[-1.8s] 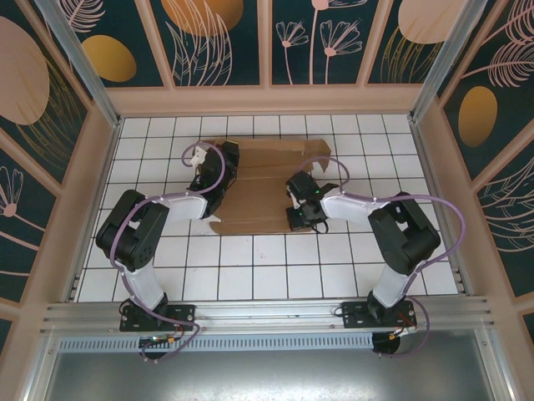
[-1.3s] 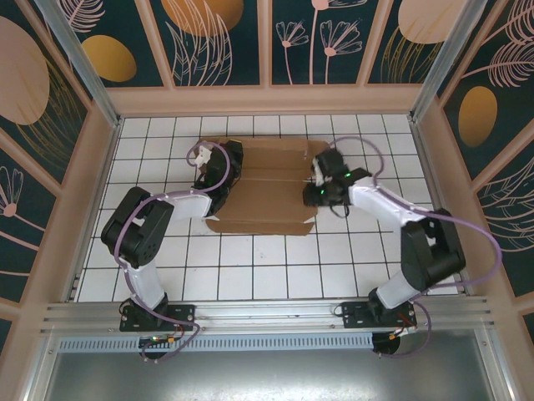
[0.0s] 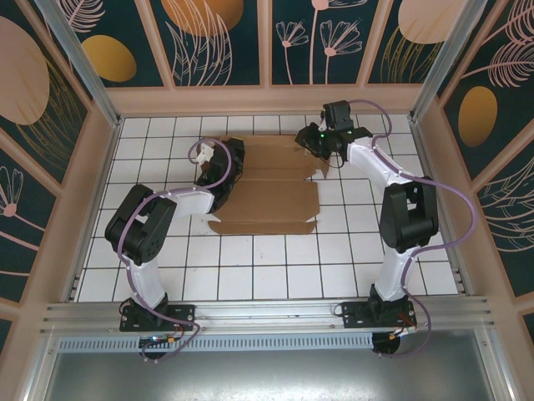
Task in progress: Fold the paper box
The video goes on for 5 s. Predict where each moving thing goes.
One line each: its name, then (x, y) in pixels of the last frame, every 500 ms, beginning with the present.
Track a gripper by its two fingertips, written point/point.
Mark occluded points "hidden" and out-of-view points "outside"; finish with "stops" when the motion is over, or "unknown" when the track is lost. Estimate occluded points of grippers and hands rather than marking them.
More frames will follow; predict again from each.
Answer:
robot's right gripper: (298, 141)/(304, 146) (313, 157)/(321, 162) (306, 174)/(306, 174) (326, 167)/(326, 167) (312, 172)/(314, 172) (307, 169)/(309, 170) (357, 150)/(360, 152) (327, 163)/(329, 163) (318, 164)/(320, 164) (308, 167)/(315, 165) (302, 167)/(314, 163)

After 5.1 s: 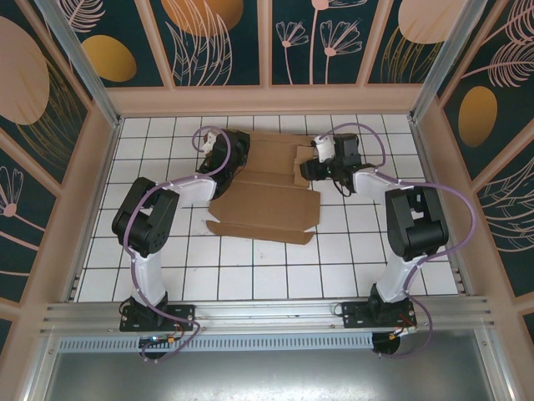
brown cardboard box: (264, 185) (265, 185) (267, 185) (269, 184) (273, 183) (278, 183) (278, 185) (276, 189) (275, 193) stops
robot's left gripper: (245, 135)/(245, 135) (245, 135)/(245, 135) (245, 136)/(245, 136) (245, 135)/(245, 135) (248, 141)/(250, 132) (228, 127)/(236, 118) (224, 146)/(232, 139) (192, 145)/(198, 141) (190, 158)/(195, 156) (212, 170)/(219, 168) (222, 171)/(231, 171)
robot's right gripper: (301, 167)/(313, 162) (307, 164)/(317, 160) (310, 159)/(315, 158) (314, 157)/(315, 157) (316, 155)/(317, 155) (323, 157)/(325, 157) (323, 159)/(324, 159) (321, 161)/(322, 161) (320, 165)/(322, 165) stops

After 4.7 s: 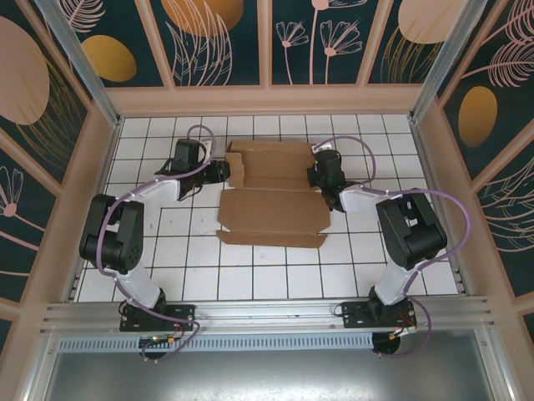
brown cardboard box: (274, 193) (272, 194) (271, 195) (268, 193) stops
robot's left gripper: (220, 170)/(228, 169) (226, 169)/(237, 169) (226, 165)/(232, 166) (222, 163)/(223, 163) (221, 162)/(222, 162) (216, 168)/(232, 168) (217, 162)/(233, 161) (219, 147)/(231, 143) (221, 153)/(228, 151) stops
robot's right gripper: (319, 166)/(320, 166) (317, 166)/(318, 166) (316, 167)/(317, 167) (313, 165)/(314, 164) (310, 166)/(311, 165) (312, 168)/(313, 168) (312, 168)/(313, 168) (311, 169)/(313, 168) (301, 172)/(318, 168) (309, 148)/(325, 147) (309, 152)/(315, 153)

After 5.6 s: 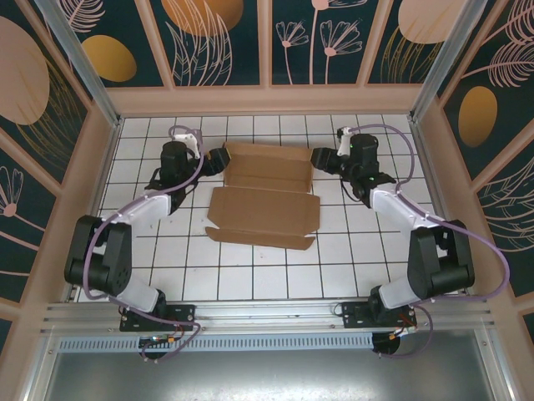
brown cardboard box: (264, 195) (264, 195) (264, 195) (262, 193) (261, 193) (261, 191) (261, 189) (247, 179) (233, 173) (225, 171) (226, 177)
robot's left gripper: (210, 154)/(226, 151) (212, 164)/(229, 166) (214, 161)/(226, 162) (219, 158)/(222, 158) (212, 161)/(229, 163) (210, 161)/(228, 159) (211, 153)/(227, 149) (200, 143)/(217, 138) (173, 130)/(194, 122) (176, 147)/(196, 139) (185, 152)/(204, 146)
robot's right gripper: (314, 153)/(328, 154) (317, 157)/(331, 158) (309, 150)/(324, 152) (303, 148)/(315, 150) (302, 148)/(321, 149) (285, 142)/(297, 139) (292, 136)/(301, 136) (301, 145)/(310, 146) (284, 185)/(295, 185) (269, 135)/(287, 133) (258, 147)/(269, 146)

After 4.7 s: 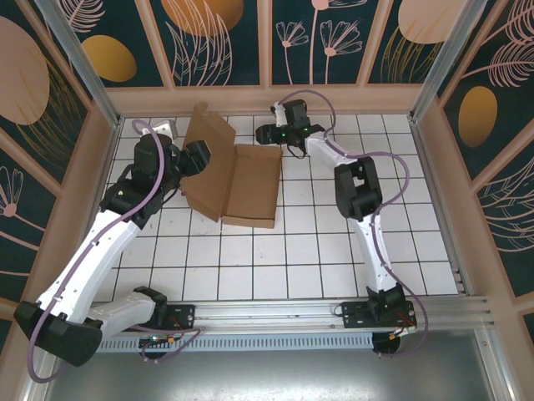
brown cardboard box: (225, 171) (227, 181) (227, 193) (230, 190) (233, 186) (242, 185) (248, 185) (248, 185) (249, 184) (253, 179) (257, 173)
robot's left gripper: (182, 152)/(202, 146) (185, 152)/(204, 146) (179, 152)/(198, 146) (175, 160)/(195, 155) (173, 162)/(193, 157) (177, 167)/(197, 162) (174, 174)/(200, 169) (157, 195)/(182, 185) (172, 184)/(191, 179) (193, 166)/(196, 166) (200, 155)/(200, 155)
robot's right gripper: (259, 135)/(274, 133) (269, 160)/(276, 160) (273, 179)/(286, 177) (269, 196)/(278, 191) (276, 196)/(277, 195) (292, 203)/(298, 200) (294, 181)/(309, 180) (296, 141)/(314, 138) (294, 145)/(305, 141) (291, 148)/(294, 147) (300, 138)/(300, 138)

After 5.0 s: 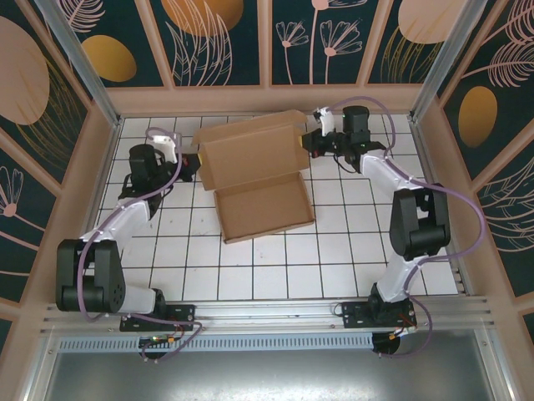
brown cardboard box: (257, 173) (264, 161) (264, 161) (264, 161) (264, 161) (264, 161) (264, 161) (266, 164) (266, 173) stops
robot's left gripper: (200, 155)/(200, 155) (213, 135)/(213, 135) (213, 135)/(213, 135) (215, 136)/(215, 136) (215, 136)/(215, 137) (215, 137)/(215, 137) (214, 138)/(214, 138) (217, 144)/(217, 144) (218, 154)/(218, 154) (214, 162)/(214, 162) (216, 160)/(216, 160)
robot's right gripper: (300, 138)/(300, 138) (310, 136)/(311, 135) (311, 133)/(317, 132) (310, 134)/(322, 131) (312, 132)/(326, 128) (309, 135)/(314, 133) (307, 134)/(308, 134) (308, 136)/(309, 136) (309, 147)/(309, 147) (306, 158)/(307, 158) (306, 151)/(306, 151)

